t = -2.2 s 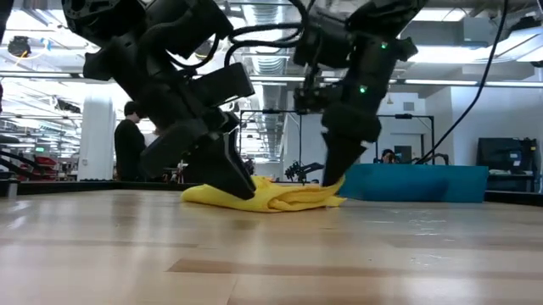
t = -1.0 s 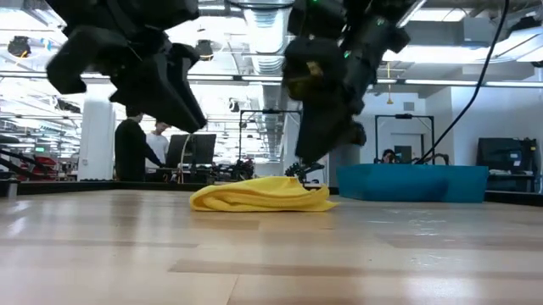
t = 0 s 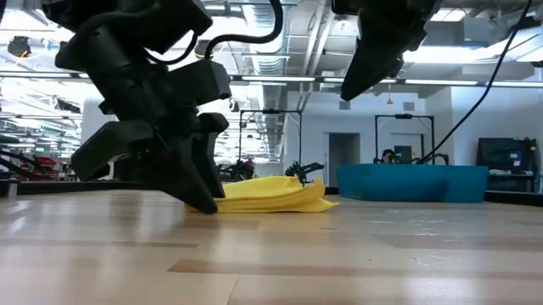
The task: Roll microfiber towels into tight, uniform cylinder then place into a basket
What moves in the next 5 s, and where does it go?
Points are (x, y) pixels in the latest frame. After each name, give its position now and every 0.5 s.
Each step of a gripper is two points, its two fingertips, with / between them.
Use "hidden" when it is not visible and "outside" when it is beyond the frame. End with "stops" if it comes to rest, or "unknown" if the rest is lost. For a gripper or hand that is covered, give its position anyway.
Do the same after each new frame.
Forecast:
yellow microfiber towel: (258, 197) (249, 197) (249, 197) (251, 197) (247, 197) stops
robot's left gripper: (222, 205)/(213, 213) (213, 182)/(202, 188) (220, 173)/(213, 182) (231, 197)/(226, 206) (202, 120)/(196, 128) (182, 123)/(172, 130) (167, 145)/(144, 157) (185, 177)/(166, 201) (192, 188)/(173, 210) (196, 195)/(178, 215) (191, 205)/(181, 214)
robot's right gripper: (345, 92)/(345, 98) (342, 92)/(343, 99) (340, 90)/(340, 97) (336, 88)/(337, 95) (322, 62)/(319, 70) (308, 104)/(302, 106) (288, 153)/(273, 143) (291, 187)/(280, 173) (305, 223)/(294, 206) (303, 224)/(296, 210) (296, 217)/(296, 213)

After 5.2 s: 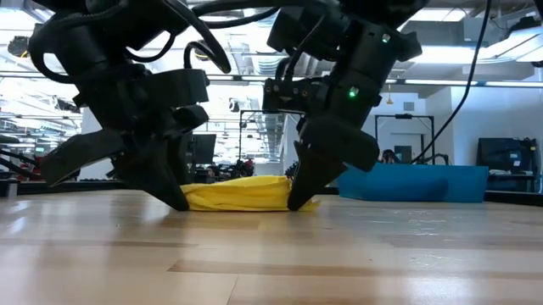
yellow microfiber towel: (246, 195) (243, 197) (229, 199) (218, 201) (206, 201) (190, 199) (177, 194) (171, 184) (170, 183) (172, 197) (173, 200)
robot's left gripper: (186, 210)/(180, 215) (161, 220)/(161, 220) (69, 220)/(67, 218) (91, 212)/(88, 211) (73, 205)/(53, 191) (68, 203)/(15, 171) (110, 193)/(70, 168) (149, 162)/(107, 140) (163, 167)/(129, 151) (171, 175)/(145, 165) (168, 175)/(140, 164)
robot's right gripper: (299, 219)/(298, 218) (323, 216)/(322, 216) (340, 195)/(340, 196) (324, 189)/(324, 191) (292, 183)/(292, 186) (283, 179)/(284, 189) (293, 170)/(294, 184) (278, 136)/(278, 149) (263, 123)/(262, 134) (278, 116)/(275, 147) (379, 46)/(357, 72)

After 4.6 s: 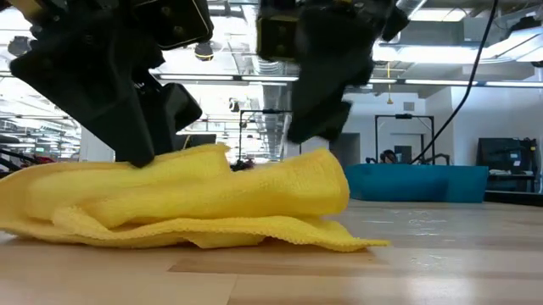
yellow microfiber towel: (173, 201) (173, 200) (173, 199) (172, 200) (171, 203) (170, 205) (170, 206) (175, 204) (188, 195) (255, 176) (290, 185)
robot's left gripper: (172, 175)/(146, 164) (168, 174)/(141, 164) (156, 164)/(137, 154) (153, 164)/(112, 147) (158, 167)/(116, 150) (140, 226)/(92, 219) (160, 208)/(119, 204) (155, 198)/(141, 196) (202, 146)/(201, 146) (296, 91)/(296, 91) (327, 87)/(327, 87)
robot's right gripper: (295, 105)/(291, 138) (396, 45)/(369, 70) (380, 20)/(348, 52) (370, 2)/(339, 36) (369, 3)/(339, 37) (365, 9)/(337, 39) (365, 10)/(338, 40) (365, 10)/(338, 40) (357, 135)/(334, 148) (336, 201)/(335, 202) (337, 201)/(337, 201)

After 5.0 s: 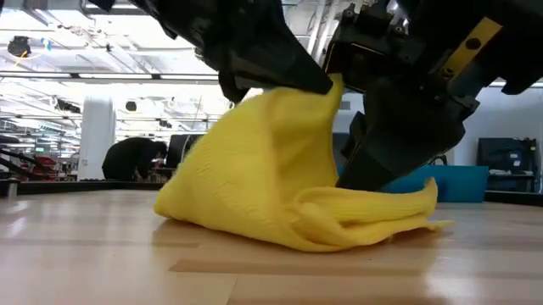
yellow microfiber towel: (290, 185) (286, 196) (298, 195) (318, 197) (322, 209) (323, 214) (321, 212) (318, 206) (317, 200) stops
robot's left gripper: (327, 87)/(327, 87) (329, 102)/(329, 102) (351, 93)/(351, 93) (349, 89)/(349, 88) (326, 80)/(320, 50) (269, 163)/(265, 155) (268, 182)/(266, 180) (254, 195)/(251, 196) (259, 192)/(258, 195) (264, 187)/(263, 191) (263, 188)/(262, 191)
robot's right gripper: (337, 201)/(337, 201) (316, 223)/(316, 224) (323, 182)/(321, 184) (399, 144)/(395, 147) (463, 150)/(457, 153) (362, 81)/(360, 83) (414, 231)/(412, 231) (381, 216)/(381, 216) (390, 148)/(390, 148) (432, 153)/(431, 153) (448, 143)/(448, 143)

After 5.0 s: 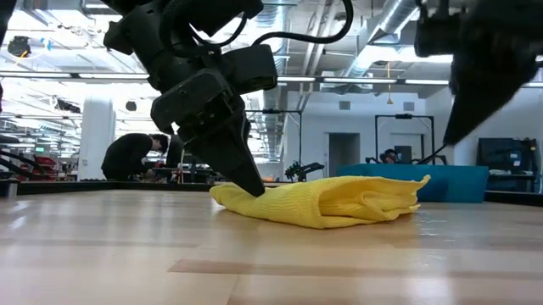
yellow microfiber towel: (319, 202) (319, 202) (319, 202) (318, 202) (317, 202) (319, 200) (338, 197) (343, 195) stops
robot's left gripper: (263, 188)/(262, 191) (262, 188)/(261, 191) (262, 189)/(261, 191) (262, 189)/(260, 192) (262, 189)/(260, 192) (261, 184)/(259, 187) (260, 170)/(258, 172) (273, 154)/(274, 161) (302, 157)/(301, 155) (301, 178)/(301, 178) (278, 192)/(281, 192)
robot's right gripper: (448, 143)/(448, 143) (404, 140)/(404, 145) (404, 138)/(411, 161) (407, 173)/(418, 197) (405, 197)/(411, 205) (405, 185)/(406, 186) (418, 175)/(418, 175) (413, 167)/(413, 167) stops

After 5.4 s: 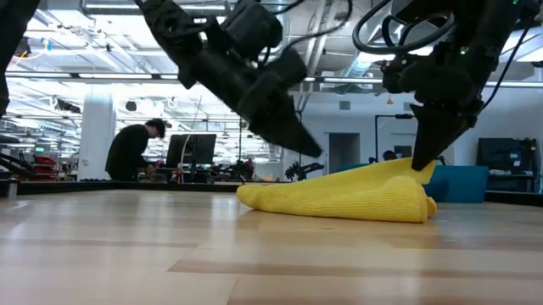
yellow microfiber towel: (344, 195) (342, 193) (352, 193) (350, 198) (339, 197) (337, 198) (325, 197) (329, 198) stops
robot's left gripper: (317, 152)/(318, 150) (295, 195)/(299, 196) (299, 187)/(305, 190) (290, 187)/(296, 191) (282, 175)/(289, 182) (306, 172)/(311, 176) (278, 195)/(283, 196) (285, 192)/(290, 193) (285, 171)/(290, 174) (258, 184)/(259, 188) (259, 193)/(259, 198)
robot's right gripper: (416, 169)/(416, 169) (416, 169)/(417, 169) (401, 168)/(402, 167) (397, 195)/(398, 195) (404, 206)/(405, 206) (400, 200)/(400, 199) (395, 196)/(396, 196) (392, 195)/(395, 194) (401, 190)/(406, 187) (382, 166)/(386, 166) (390, 211)/(394, 210)

